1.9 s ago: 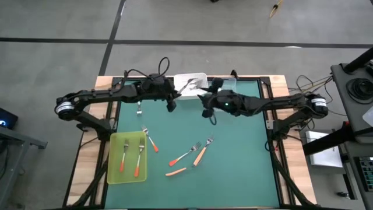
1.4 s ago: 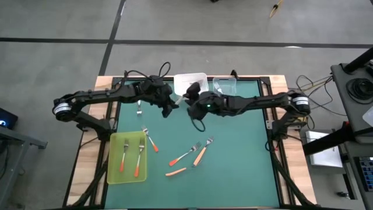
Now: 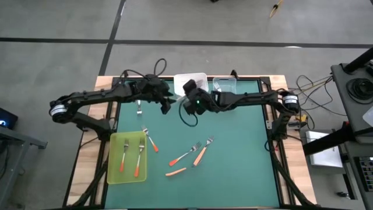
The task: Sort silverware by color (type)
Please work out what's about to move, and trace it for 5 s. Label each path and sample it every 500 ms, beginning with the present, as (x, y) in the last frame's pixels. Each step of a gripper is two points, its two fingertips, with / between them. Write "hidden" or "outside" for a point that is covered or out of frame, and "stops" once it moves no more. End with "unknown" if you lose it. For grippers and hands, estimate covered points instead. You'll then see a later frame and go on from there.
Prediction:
white-handled fork: (181, 98) (182, 84) (186, 81) (186, 82) (188, 84) stops
robot's left gripper: (173, 96)/(176, 101) (165, 75)/(168, 82) (161, 68)/(165, 75) (159, 66)/(163, 73) (159, 66)/(163, 73) (159, 66)/(163, 73) (158, 73)/(162, 79) (155, 79)/(160, 84) (148, 84)/(154, 86) (145, 90)/(151, 93) (149, 101)/(154, 106)
robot's right gripper: (186, 93)/(186, 93) (186, 79)/(186, 79) (193, 81)/(193, 80) (191, 84)/(191, 83) (192, 87)/(192, 86) (190, 88)/(190, 85) (188, 83)/(189, 79) (190, 84)/(191, 80) (194, 78)/(195, 74) (197, 83)/(198, 81) (204, 112)/(204, 110)

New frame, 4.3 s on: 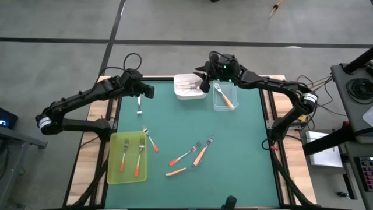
robot's left gripper: (146, 88)/(152, 89) (149, 97)/(154, 101) (145, 109)/(151, 112) (138, 108)/(144, 110) (138, 107)/(144, 109) (140, 106)/(146, 108) (140, 107)/(146, 109) (142, 117)/(147, 120) (144, 120)/(146, 125) (144, 121)/(146, 126) (144, 123)/(146, 127)
robot's right gripper: (194, 72)/(195, 69) (200, 99)/(201, 98) (211, 122)/(212, 121) (209, 111)/(209, 109) (208, 110)/(208, 108) (206, 112)/(207, 110) stops

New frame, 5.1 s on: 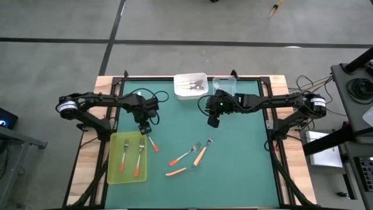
orange-handled fork: (150, 139) (150, 139) (151, 138) (158, 134) (168, 124) (171, 124) stops
robot's left gripper: (144, 123)/(146, 127) (144, 124)/(145, 128) (145, 126)/(145, 127) (152, 120)/(152, 120) (160, 112)/(160, 112) (163, 110)/(163, 110) (163, 111)/(163, 112) (164, 111)/(165, 112) (171, 125)/(174, 126) (171, 119)/(175, 119) (168, 121)/(174, 120)
robot's right gripper: (205, 110)/(205, 108) (205, 110)/(205, 108) (205, 110)/(205, 108) (205, 110)/(205, 109) (203, 110)/(204, 108) (202, 110)/(203, 108) (204, 111)/(205, 109) (207, 113)/(208, 111) (216, 108)/(217, 106) (221, 104)/(222, 102) (222, 103)/(222, 101)

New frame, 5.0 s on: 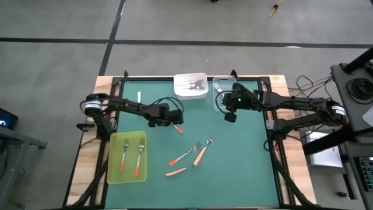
orange-handled fork: (172, 124) (171, 123) (169, 122) (164, 125) (156, 127) (148, 128) (141, 134) (136, 146) (131, 157) stops
robot's left gripper: (168, 121)/(174, 120) (166, 118)/(171, 119) (165, 119)/(169, 119) (166, 120)/(166, 120) (163, 119)/(163, 119) (157, 111)/(157, 111) (144, 135)/(144, 135) (134, 149)/(134, 149) (134, 149)/(134, 149) (133, 147)/(133, 147) (134, 151)/(134, 151)
robot's right gripper: (222, 103)/(222, 101) (221, 103)/(222, 101) (221, 103)/(222, 101) (221, 103)/(222, 101) (221, 102)/(221, 100) (220, 102)/(220, 100) (217, 100)/(218, 98) stops

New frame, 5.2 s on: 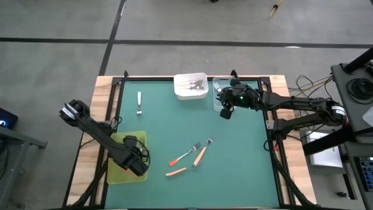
robot's left gripper: (133, 152)/(133, 152) (132, 154)/(132, 154) (131, 156)/(133, 156) (129, 153)/(133, 154) (153, 123)/(155, 125) (158, 105)/(160, 107) (170, 109)/(171, 111) (166, 108)/(166, 111) (156, 99)/(158, 101) (146, 97)/(148, 98) (138, 97)/(140, 97)
robot's right gripper: (216, 98)/(217, 96) (216, 98)/(217, 96) (216, 98)/(217, 96) (215, 98)/(216, 96) (214, 96)/(215, 94) (214, 96)/(215, 94) (208, 113)/(209, 111) (201, 120)/(202, 118) (202, 124)/(203, 122) (208, 126)/(209, 124) (207, 124)/(207, 122)

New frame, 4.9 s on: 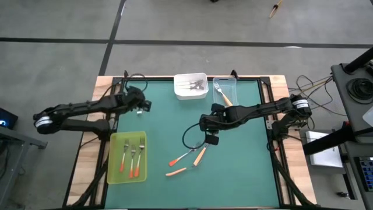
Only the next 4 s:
white-handled fork: (139, 103) (139, 103) (141, 101) (144, 99) (146, 97) (162, 94) (179, 101) (186, 111) (188, 114)
robot's left gripper: (141, 98)/(143, 99) (138, 95)/(142, 96) (138, 99)/(144, 101) (141, 101)/(142, 101) (149, 93)/(149, 93) (160, 90)/(160, 90) (179, 97)/(179, 97) (185, 109)/(185, 110) (186, 112)/(186, 112)
robot's right gripper: (208, 126)/(208, 124) (210, 112)/(210, 109) (213, 103)/(213, 101) (212, 106)/(212, 104) (209, 114)/(210, 112) (205, 86)/(207, 85) (204, 94)/(205, 92) (201, 106)/(202, 104) (200, 116)/(200, 111)

